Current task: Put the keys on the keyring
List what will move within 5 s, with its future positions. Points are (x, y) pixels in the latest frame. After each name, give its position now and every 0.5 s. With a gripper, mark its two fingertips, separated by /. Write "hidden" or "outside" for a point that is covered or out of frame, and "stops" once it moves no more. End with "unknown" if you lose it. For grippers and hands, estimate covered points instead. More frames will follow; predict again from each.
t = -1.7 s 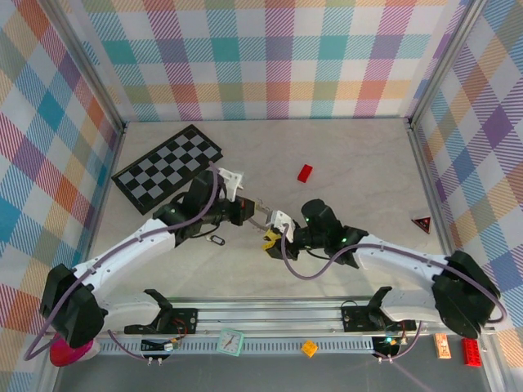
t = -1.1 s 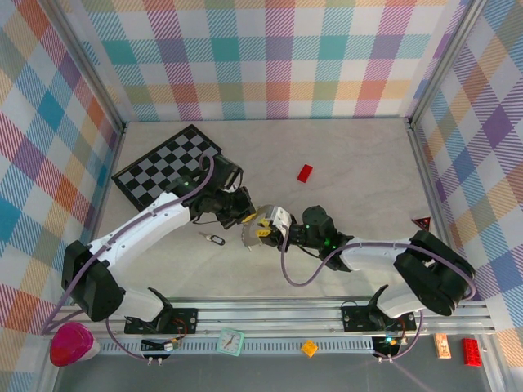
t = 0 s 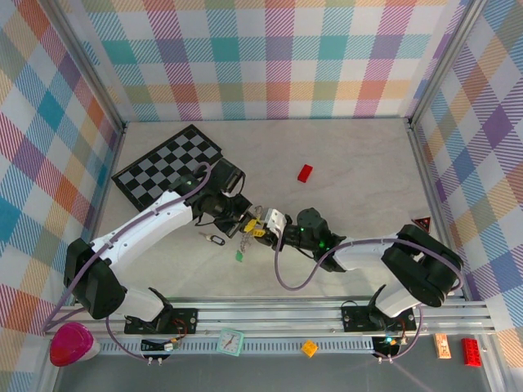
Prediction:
large metal keyring disc: (252, 229) (251, 228) (251, 227) (251, 227) (256, 235) (259, 237) (263, 239) stops
key with green tag: (240, 254) hidden hidden hidden (227, 244) hidden hidden hidden (282, 221) hidden hidden
robot's left gripper: (253, 226)/(253, 226) (253, 228)/(253, 228) (245, 228)/(245, 227) (250, 226)/(250, 226) (250, 232)/(250, 232) (260, 229)/(260, 229) (274, 229)/(274, 229) (284, 227)/(291, 237) (259, 197)/(272, 202) (226, 197)/(243, 195) (217, 203)/(233, 198)
robot's right gripper: (251, 230)/(254, 222) (256, 236)/(258, 229) (263, 235)/(266, 226) (285, 219)/(291, 212) (293, 226)/(299, 219) (294, 233)/(300, 228) (304, 225)/(310, 222) (315, 226)/(322, 224) (297, 237)/(306, 234) (283, 253)/(290, 251) (276, 254)/(283, 252)

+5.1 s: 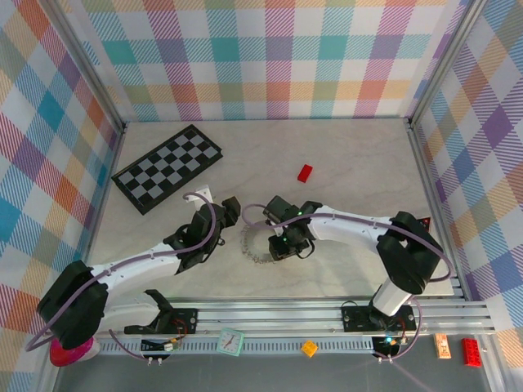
key with green tag: hidden hidden hidden hidden hidden hidden hidden hidden hidden (281, 224) (288, 250)
robot's left gripper: (216, 203)/(232, 198) (215, 205)/(231, 199) (215, 205)/(231, 199) (214, 204)/(230, 199) (207, 206)/(223, 200) (204, 207)/(220, 201) (203, 209)/(219, 202) (202, 208)/(218, 201) (211, 200)/(226, 199) (242, 200)/(251, 210) (264, 227)/(266, 236)
robot's right gripper: (276, 256)/(283, 254) (273, 258)/(279, 256) (280, 252)/(286, 250) (279, 250)/(286, 247) (272, 255)/(279, 252) (272, 259)/(278, 256) (274, 260)/(276, 259) (275, 258)/(275, 257) (279, 245)/(280, 245) (280, 231)/(280, 231) (277, 236)/(277, 236)

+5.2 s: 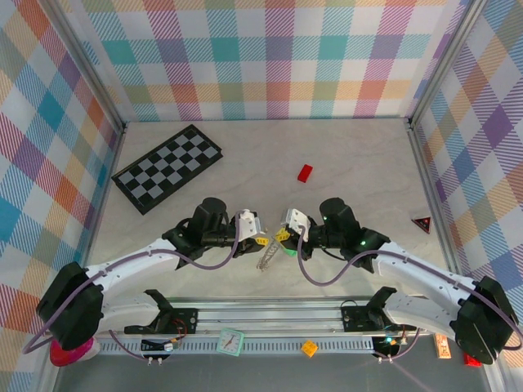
large metal keyring disc: (270, 251) (271, 253) (270, 254) (269, 247) (271, 243) (266, 241) (259, 248) (261, 248) (262, 248) (263, 249) (264, 252)
key with green tag: (288, 250) (290, 252) hidden (274, 242) (269, 239) (259, 242) (257, 254) hidden hidden hidden hidden
robot's left gripper: (267, 232)/(268, 240) (271, 237)/(272, 244) (272, 240)/(272, 240) (268, 234)/(268, 234) (266, 234)/(266, 235) (259, 233)/(259, 233) (257, 233)/(257, 233) (257, 232)/(257, 232) (258, 234)/(258, 234) (259, 238)/(259, 238) (261, 238)/(261, 239)
robot's right gripper: (276, 238)/(276, 238) (275, 242)/(275, 241) (275, 242)/(278, 229) (288, 234)/(296, 221) (283, 240)/(286, 229) (279, 238)/(282, 226) (268, 250)/(268, 234) (264, 267)/(262, 251) (269, 245)/(270, 234) (265, 243)/(266, 234) (262, 240)/(263, 238)

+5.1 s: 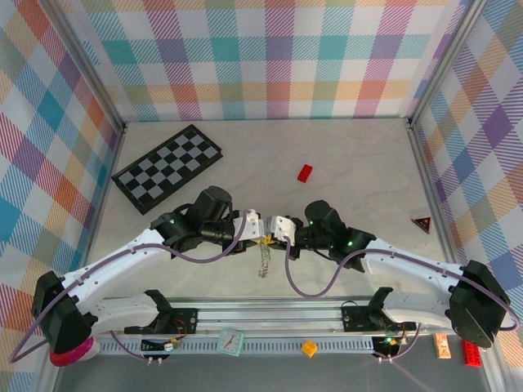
key with green tag: hidden hidden (259, 254) (256, 258) (252, 254) (265, 244) hidden (273, 248) (268, 247) stops
robot's left gripper: (260, 239)/(260, 239) (259, 228)/(261, 239) (263, 236)/(264, 244) (264, 240)/(264, 243) (264, 241)/(264, 241) (266, 239)/(266, 239) (265, 240)/(265, 240) (264, 236)/(265, 244) (262, 239)/(264, 245) (263, 242)/(264, 245) (263, 244)/(263, 244)

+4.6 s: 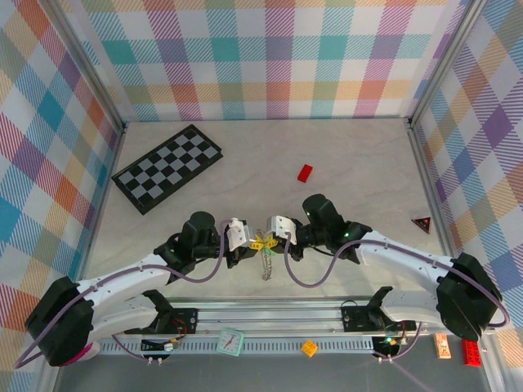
large metal keyring disc: (265, 255) (264, 255) (264, 255) (264, 255) (265, 255) (261, 246) (241, 218) (189, 201) (159, 205) stops
key with green tag: (268, 249) (267, 249) (266, 249) (268, 250) (268, 250) (264, 244) (247, 226) hidden hidden hidden hidden
key with black tag: hidden hidden hidden hidden hidden hidden hidden (213, 238) (215, 239) (222, 244) (230, 248)
robot's left gripper: (263, 243)/(263, 245) (263, 244)/(263, 244) (263, 246)/(263, 246) (263, 246)/(263, 247) (263, 246)/(263, 246) (260, 237)/(260, 237) (239, 206)/(239, 206) (174, 187)/(174, 187) (136, 194)/(136, 194) stops
robot's right gripper: (265, 246)/(265, 245) (268, 247)/(268, 242) (268, 247)/(268, 241) (266, 246)/(266, 245) (265, 246)/(265, 245) (279, 225)/(285, 214) (280, 216)/(288, 211) (237, 234)/(245, 230) (209, 236)/(219, 230) (208, 239)/(215, 233) (223, 243)/(225, 241)

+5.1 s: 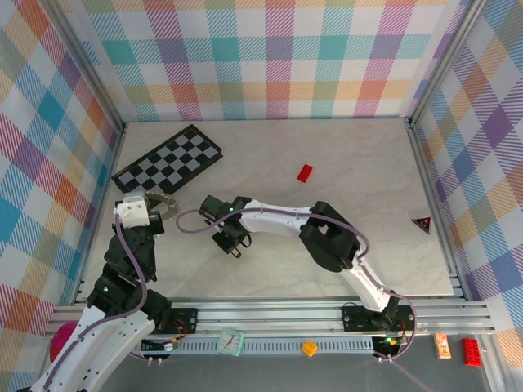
large metal keyring disc: (160, 206) (189, 212) (218, 219) (247, 225) stops
key with green tag: hidden hidden hidden (245, 233) (241, 224) stops
key with black tag: (231, 249) (254, 253) (276, 257) (299, 261) (299, 262) hidden (291, 256) stops
robot's left gripper: (138, 195)/(138, 195) (185, 193)/(185, 193) (224, 209)/(224, 209) (240, 214)/(240, 214) stops
robot's right gripper: (229, 244)/(230, 242) (281, 249)/(282, 248) (296, 245)/(301, 243) (294, 254)/(305, 255) (297, 262)/(308, 263) (303, 259)/(305, 259) (293, 253)/(294, 253) (295, 256)/(297, 256) (293, 249)/(304, 250) (289, 253)/(297, 253) (289, 252)/(294, 252)

